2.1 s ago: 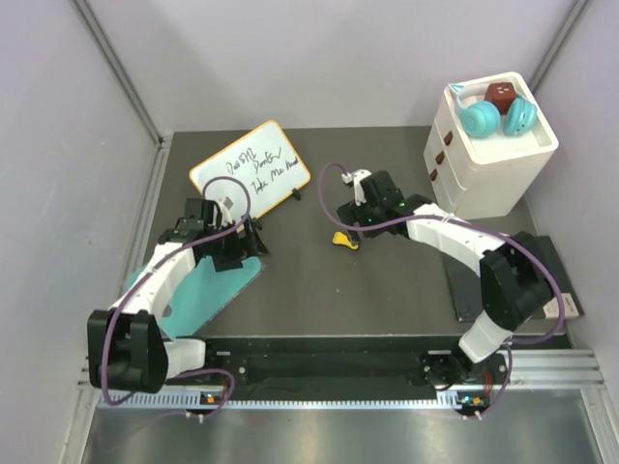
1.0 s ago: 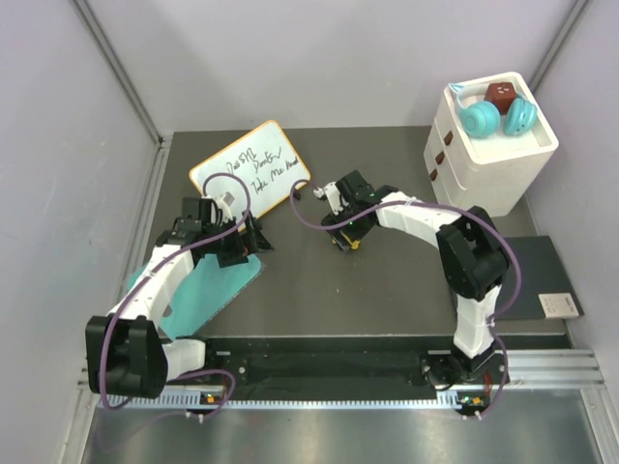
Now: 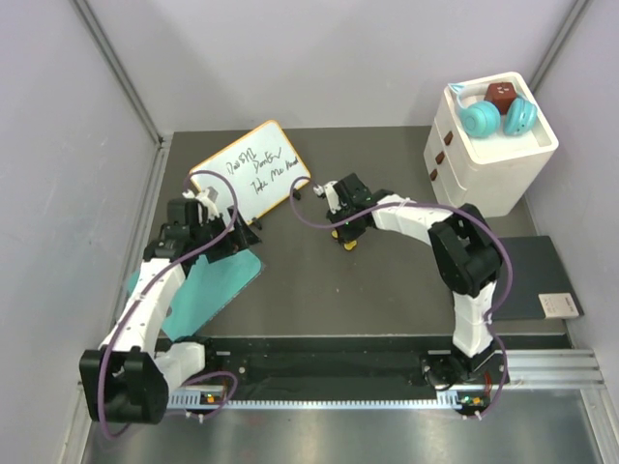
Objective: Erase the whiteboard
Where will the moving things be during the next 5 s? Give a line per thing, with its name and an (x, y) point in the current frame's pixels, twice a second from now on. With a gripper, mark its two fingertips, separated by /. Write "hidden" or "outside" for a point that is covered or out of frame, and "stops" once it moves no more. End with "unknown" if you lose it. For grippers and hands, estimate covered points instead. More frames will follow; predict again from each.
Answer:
yellow bone-shaped eraser: (344, 240) (334, 219) (313, 211) (299, 202) (288, 194) (281, 190) (275, 183) (272, 181) (261, 184) (252, 191) (279, 175)
robot's left gripper: (235, 251)/(260, 240) (223, 248)/(245, 230) (220, 253)/(238, 233) (224, 229)/(238, 215) (229, 219)/(238, 211) (230, 222)/(235, 216) (234, 222)/(239, 216) (235, 224)/(240, 218) (237, 230)/(241, 226) stops
robot's right gripper: (343, 239)/(346, 237) (332, 219)/(336, 218) (311, 211)/(315, 209) (300, 204)/(304, 202) (289, 195)/(292, 194) (280, 188)/(284, 186) (274, 184)/(277, 183) (270, 181)/(273, 179) (263, 181)/(267, 179) (240, 203)/(243, 201) (277, 176)/(281, 175)

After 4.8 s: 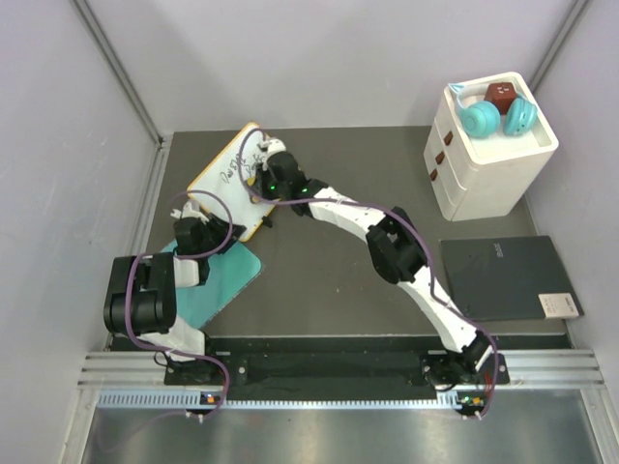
yellow-framed whiteboard: (247, 181) (248, 180) (251, 179) (266, 183) (275, 188) (279, 190) stops
yellow bone-shaped eraser: (254, 189) (285, 171) (288, 168) (303, 179) (315, 184) (314, 186) (277, 197) (293, 177) (321, 167) (299, 170) (273, 178)
robot's left gripper: (240, 232)/(244, 228) (245, 233)/(248, 230) (247, 230)/(251, 228) (254, 234)/(257, 232) (261, 239)/(264, 238) (262, 240)/(266, 239) stops
robot's right gripper: (254, 189)/(257, 188) (287, 164)/(290, 164) (290, 170)/(294, 170) (307, 180)/(310, 180) (322, 192)/(325, 192) (316, 188)/(319, 187) (270, 201)/(273, 199) (289, 178)/(293, 177) (327, 167)/(331, 167) (301, 173)/(305, 172) (257, 191)/(261, 189)

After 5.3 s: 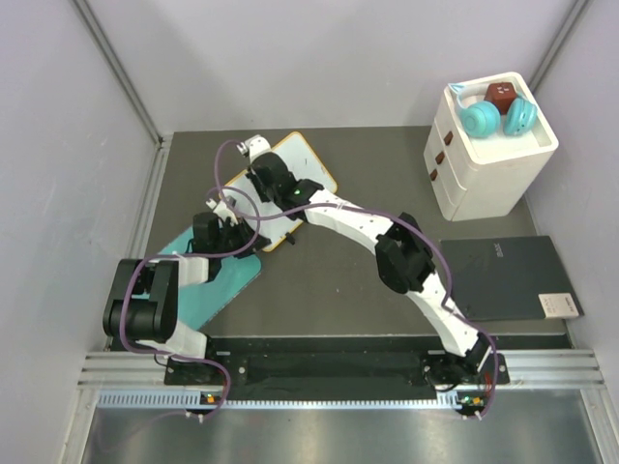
yellow bone-shaped eraser: (257, 184) (303, 164) (313, 164) (314, 171) (327, 175) (323, 177) (290, 179) (276, 175) (299, 178) (288, 206) (294, 211)
robot's right gripper: (262, 184)/(266, 182) (316, 155)/(320, 154) (321, 162)/(325, 161) (311, 175)/(315, 174) (327, 177)/(331, 178) (322, 178)/(325, 178) (273, 180)/(276, 179) (269, 173)/(273, 173) (300, 170)/(304, 170) (283, 216)/(287, 216) (285, 214)/(289, 214)

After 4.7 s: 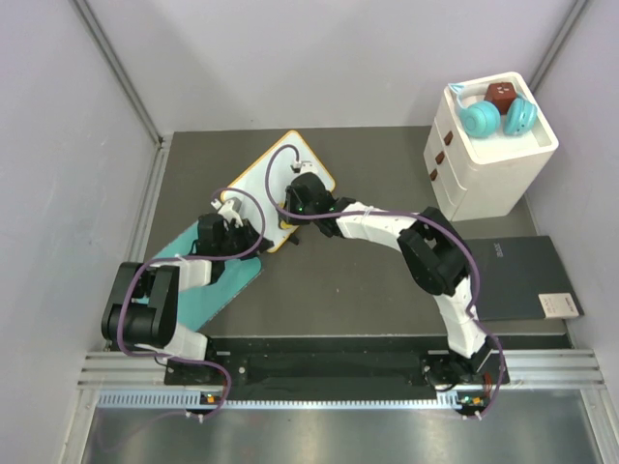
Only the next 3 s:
yellow bone-shaped eraser: (285, 217) (301, 207) (327, 201) (351, 242) (350, 250) stops
robot's left gripper: (268, 245)/(271, 244) (268, 244)/(272, 243) (268, 243)/(272, 242) (268, 243)/(271, 242) (262, 248)/(274, 246) (253, 242)/(273, 241) (235, 232)/(261, 226)
robot's right gripper: (282, 216)/(286, 216) (300, 205)/(304, 205) (327, 198)/(331, 198) (351, 243)/(355, 242) (344, 249)/(355, 248) (343, 254)/(370, 251) (371, 225)/(408, 225)

